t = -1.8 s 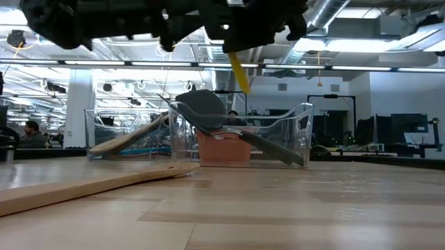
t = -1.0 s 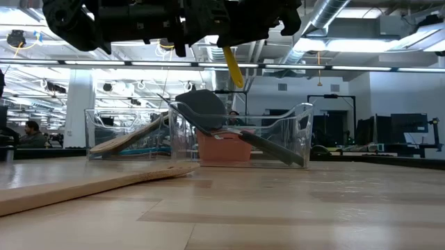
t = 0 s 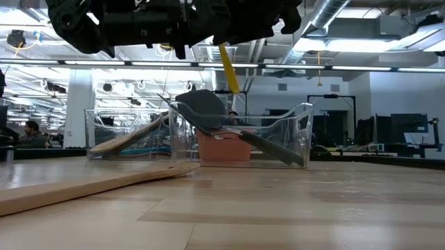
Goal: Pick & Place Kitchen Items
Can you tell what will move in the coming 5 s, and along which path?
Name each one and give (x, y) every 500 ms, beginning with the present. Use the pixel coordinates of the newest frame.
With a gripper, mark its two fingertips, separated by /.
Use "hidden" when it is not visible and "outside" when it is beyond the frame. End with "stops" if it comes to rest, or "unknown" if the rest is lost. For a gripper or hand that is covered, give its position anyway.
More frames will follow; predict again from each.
yellow spatula: (221, 47) (202, 40) (187, 54) (175, 83) (163, 111) (160, 125) (162, 129) (164, 133) stops
robot's left gripper: (224, 23)/(224, 23) (216, 26)/(216, 26) (170, 35)/(170, 35) (163, 73)/(163, 73) (169, 106)/(169, 106) (169, 120)/(169, 120) (165, 125)/(167, 123) (165, 107)/(170, 102) (162, 47)/(163, 40) (165, 19)/(164, 11) outside
robot's right gripper: (216, 43)/(229, 43) outside outside (296, 22)/(297, 23) (298, 36)/(299, 36) (300, 36)/(300, 36) (301, 39)/(301, 39) (302, 41)/(302, 41) (302, 41)/(302, 41) (305, 44)/(305, 44) (306, 46)/(306, 46)

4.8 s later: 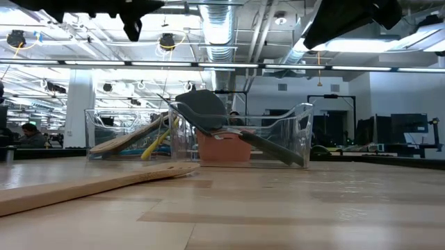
yellow spatula: (165, 134) (164, 134) (164, 135) (164, 135) (163, 136) (163, 136) (163, 137) (162, 142) (158, 149) stops
robot's left gripper: (164, 3)/outside outside outside outside outside outside outside outside outside outside outside
robot's right gripper: (306, 46)/(306, 46) (305, 46)/(305, 46) (305, 46)/(305, 46) (304, 45)/(304, 45) (299, 43)/(299, 43) (300, 81)/(300, 81) (290, 76)/(290, 76) (284, 72)/(284, 72) stops

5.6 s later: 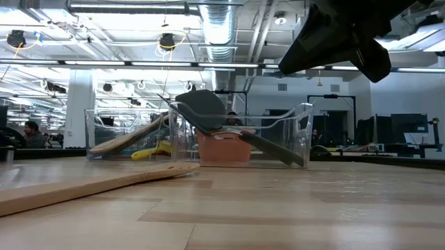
dark brown wooden spoon: hidden (6, 182) (14, 179) (15, 178) (10, 181) (4, 183) hidden hidden hidden (28, 8) hidden

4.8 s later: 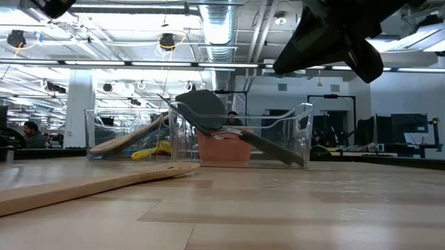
dark brown wooden spoon: hidden (87, 14) (165, 40) (157, 72) (153, 101) (148, 127) (145, 136) stops
robot's left gripper: outside outside (184, 31)/(185, 30) (172, 61)/(173, 61) (160, 88)/(161, 88) (165, 116)/(166, 116) (163, 130)/(165, 129) (162, 131)/(166, 130) (174, 115)/(178, 111) (179, 63)/(181, 58) (177, 40)/(178, 33)
robot's right gripper: (276, 70)/(276, 70) (276, 71)/(276, 71) (277, 70)/(277, 70) (286, 68)/(286, 68) (288, 67)/(288, 67) (283, 69)/(283, 69) (280, 70)/(280, 70) (280, 70)/(280, 70) (283, 69)/(283, 69) (285, 73)/(285, 73) (285, 73)/(285, 73)

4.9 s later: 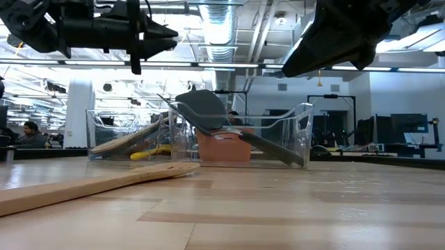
light wooden slotted spoon: (87, 186) (87, 186) (87, 186) (87, 186) (87, 186) (87, 186) (87, 186) (92, 179) (97, 171) (111, 166) (131, 163)
robot's left gripper: (177, 42)/(178, 35) (178, 39)/(178, 32) (178, 39)/(178, 32) (179, 28)/(178, 19) outside outside outside outside outside outside outside
robot's right gripper: (285, 73)/(285, 73) (285, 73)/(285, 73) (284, 72)/(284, 72) (276, 78)/(276, 78) (263, 88)/(263, 88) (227, 63)/(227, 63) (169, 95)/(169, 95) (167, 144)/(167, 144) (191, 163)/(191, 163) (218, 175)/(218, 175) (272, 181)/(272, 181)

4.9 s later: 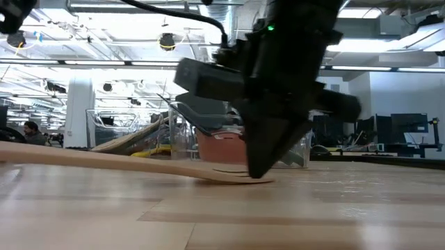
light wooden slotted spoon: (127, 163) (150, 161) (158, 161) (157, 161) (157, 161) (153, 161) (149, 160) (149, 161) (151, 161) (151, 156) (150, 146)
robot's left gripper: outside outside outside (62, 4)/(62, 4) (50, 89)/(49, 89) (72, 103)/(43, 92) (78, 162)/(43, 165) (86, 182)/(63, 194) (84, 184)/(79, 187) (81, 185)/(75, 188) (85, 157)/(79, 157)
robot's right gripper: (257, 181)/(257, 181) (304, 183)/(304, 183) (311, 182)/(311, 182) (307, 179)/(307, 179) (304, 179)/(304, 179) (301, 179)/(301, 179) (290, 177)/(290, 177) (288, 177)/(288, 177) (289, 177)/(289, 177) (289, 177)/(289, 177) (290, 137)/(299, 135)

